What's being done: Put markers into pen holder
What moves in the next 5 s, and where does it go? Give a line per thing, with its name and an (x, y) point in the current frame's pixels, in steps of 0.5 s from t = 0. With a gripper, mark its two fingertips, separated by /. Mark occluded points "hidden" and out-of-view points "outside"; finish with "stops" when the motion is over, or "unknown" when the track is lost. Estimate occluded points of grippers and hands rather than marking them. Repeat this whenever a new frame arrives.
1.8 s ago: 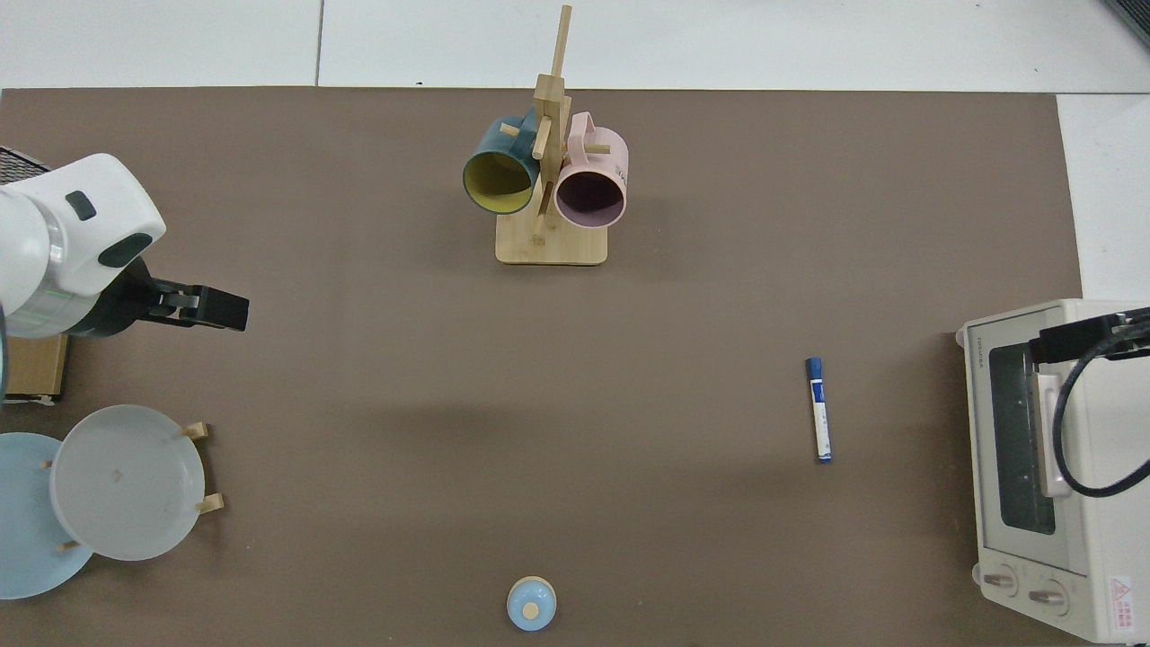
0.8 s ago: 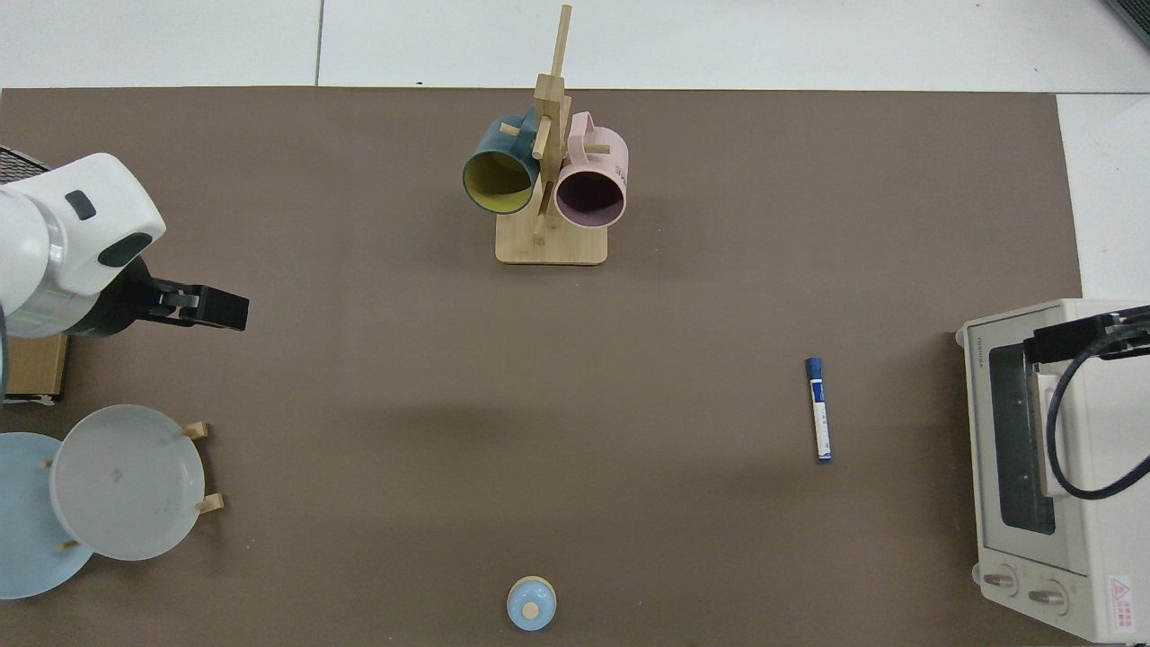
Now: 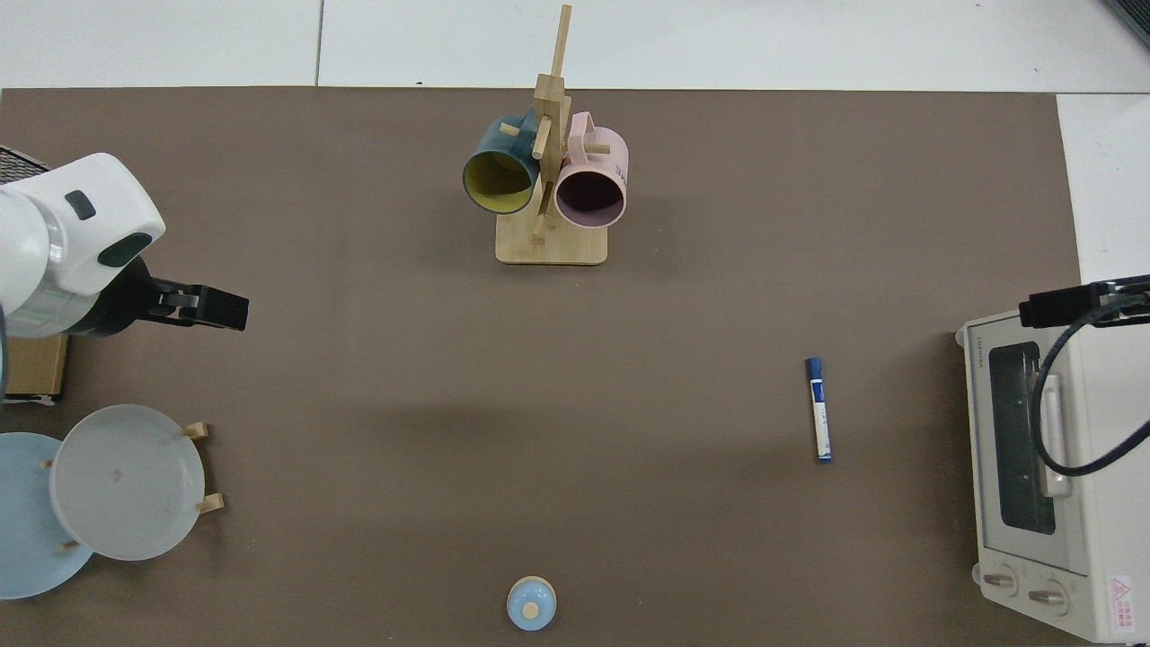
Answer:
blue and white marker: (819, 410) (819, 410) (819, 410) (819, 410) (819, 410) (818, 401) (778, 370) (659, 368) (587, 400) (593, 408) (586, 413)
robot's left gripper: (240, 320)/(151, 311) (240, 320)/(151, 311) (240, 321)/(151, 312) (241, 321)/(152, 312) (243, 328)/(157, 307) (242, 351)/(182, 290) (263, 370)/(242, 286) (316, 404)/(305, 314) (413, 428)/(391, 339) (500, 478)/(478, 392) (541, 496)/(514, 406)
robot's right gripper: (1127, 307)/(1028, 316) (965, 308)/(885, 315) (873, 355)/(809, 363) (851, 377)/(791, 383) (828, 380)/(810, 382) (828, 371)/(817, 370) (812, 334)/(802, 325) (696, 348)/(690, 336) (614, 396)/(609, 382) (636, 398)/(630, 383) (624, 404)/(618, 389)

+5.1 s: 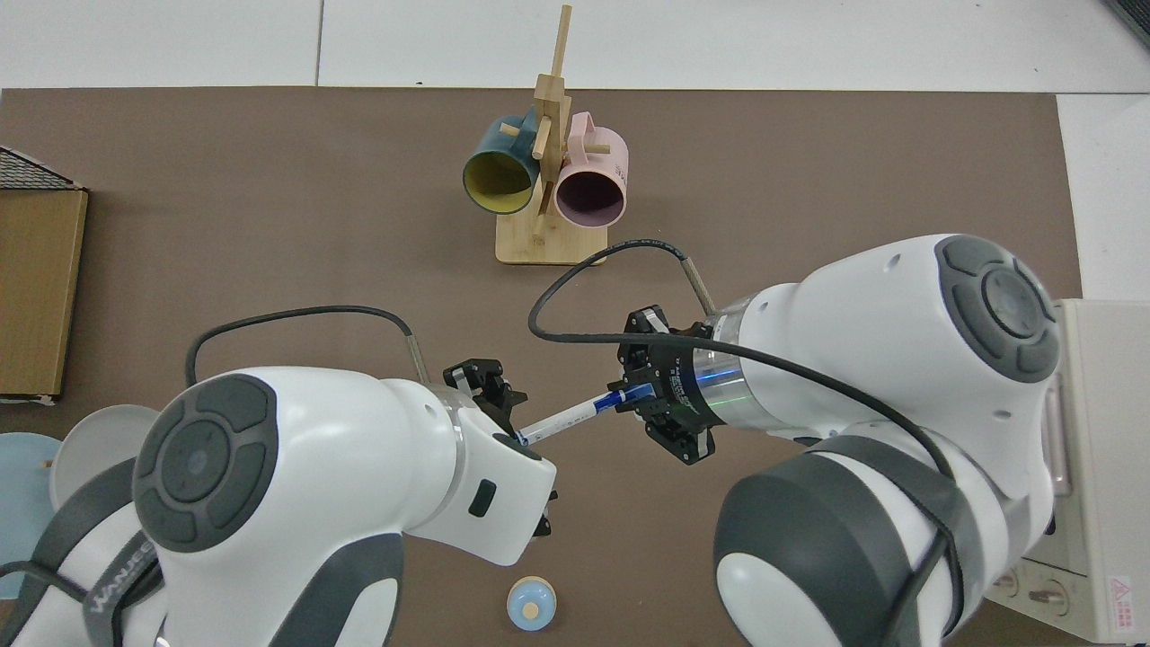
blue and white marker: (584, 413) (584, 414) (583, 418) (459, 402) (230, 378) (27, 354) hidden hidden hidden hidden hidden
robot's left gripper: (549, 493)/(520, 403) (564, 448)/(553, 416) (564, 438)/(558, 421) (444, 427)/(437, 411) (202, 407)/(193, 393) outside outside outside outside outside outside
robot's right gripper: (622, 405)/(616, 390) (621, 407)/(615, 392) (630, 425)/(611, 376) (812, 369)/(755, 302) (1045, 323)/(957, 295) (1063, 343)/(969, 340) stops

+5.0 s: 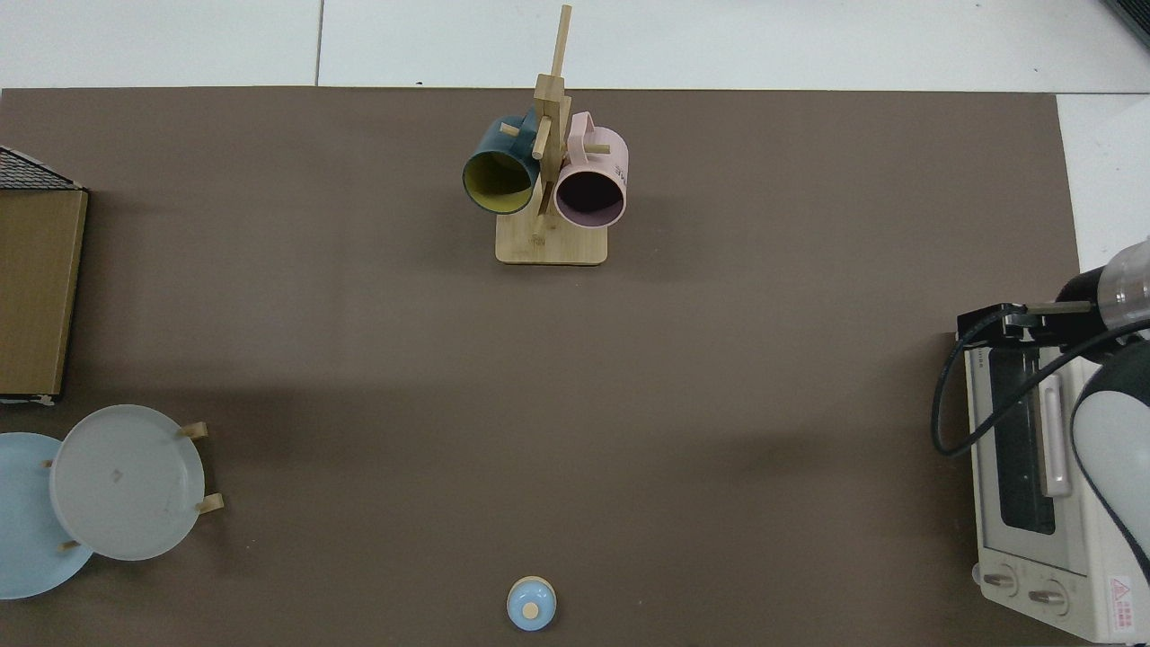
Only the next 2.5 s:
robot's left gripper: outside outside (113, 345)/(51, 293) (184, 323)/(105, 301) (164, 297)/(69, 286) unknown

